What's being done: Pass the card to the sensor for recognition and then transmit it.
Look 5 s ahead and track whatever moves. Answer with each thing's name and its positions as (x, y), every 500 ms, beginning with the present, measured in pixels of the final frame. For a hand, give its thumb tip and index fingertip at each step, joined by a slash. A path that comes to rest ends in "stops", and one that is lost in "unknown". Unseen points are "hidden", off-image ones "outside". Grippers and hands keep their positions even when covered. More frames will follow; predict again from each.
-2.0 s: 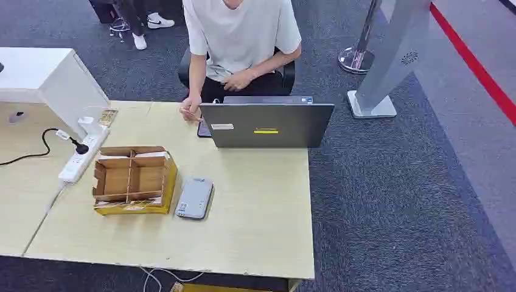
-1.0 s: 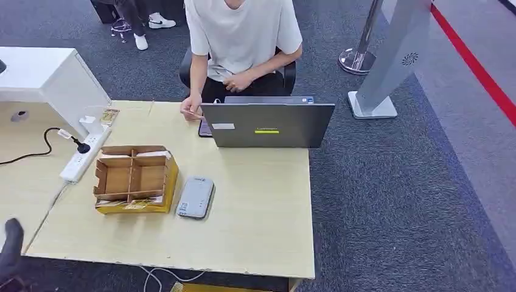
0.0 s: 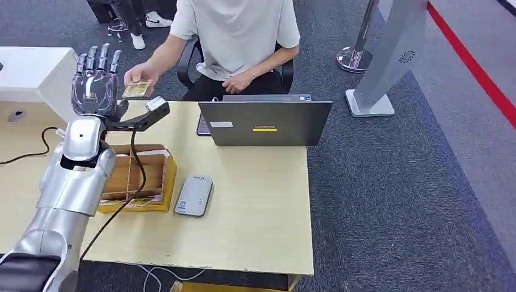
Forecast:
yellow printed card: (137, 89) (127, 89) (127, 92) hidden (190, 166) (191, 187) (190, 187) (179, 135) (162, 99) (163, 99) (166, 109)
robot hand: (125, 101)/(119, 52) (122, 91)/(120, 77) (125, 97)/(124, 86) (146, 120)/(146, 110) (183, 160)/(184, 150) (188, 188)/(189, 177) (188, 188)/(189, 177) (175, 138)/(176, 129) (155, 103)/(154, 92) (160, 114)/(159, 97) (171, 154)/(171, 127)
human hand on the left: (135, 81)/(128, 86) (125, 86)/(123, 91) (170, 101)/(168, 106) (194, 106)/(197, 115) (194, 106)/(199, 115) (193, 106)/(198, 114) (194, 106)/(198, 115) (169, 97)/(179, 111) (146, 86)/(155, 103) (161, 90)/(167, 99) (175, 95)/(180, 104)

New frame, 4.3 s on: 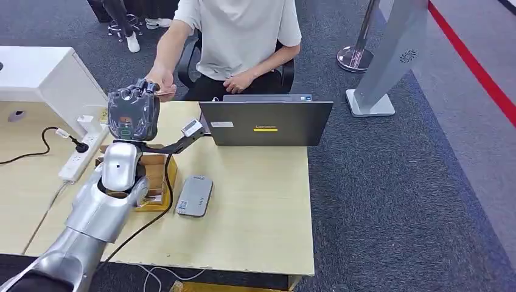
yellow printed card: (161, 94) (165, 105) (169, 115) (172, 123) stops
robot hand: (156, 98)/(155, 85) (166, 138)/(166, 115) (177, 179)/(178, 144) (183, 212)/(185, 168) (176, 214)/(176, 169) (169, 216)/(167, 171) (159, 217)/(156, 172) (148, 218)/(142, 174) (145, 219)/(140, 177) (146, 220)/(143, 178) (144, 215)/(142, 188)
human hand on the left: (155, 89)/(161, 98) (169, 93)/(175, 102) (184, 97)/(188, 107) (195, 101)/(199, 111) stops

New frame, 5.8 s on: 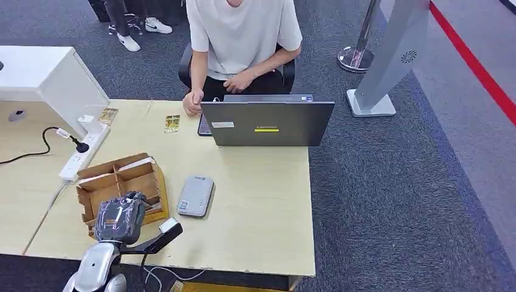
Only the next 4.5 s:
yellow printed card: (143, 206) (143, 203) (133, 155) (112, 90) hidden (129, 143) (130, 142) (131, 142) (146, 139) (161, 135)
yellow cardboard box with dividers: (123, 195) (123, 195) (125, 192) (126, 192) (127, 192) (127, 192) (125, 193) (123, 194) (132, 184) (141, 175)
robot hand: (143, 208)/(143, 198) (142, 205)/(142, 195) (128, 158)/(128, 149) (110, 95)/(104, 86) (123, 90)/(114, 62) (132, 102)/(120, 58) outside outside outside outside
human hand on the left: (196, 102)/(199, 111) (195, 102)/(198, 111) (182, 105)/(184, 114) (131, 81)/(142, 107) (116, 68)/(120, 93) (120, 124)/(125, 133) (126, 138)/(124, 145) (131, 138)/(119, 146) (145, 134)/(135, 143) (158, 129)/(150, 141)

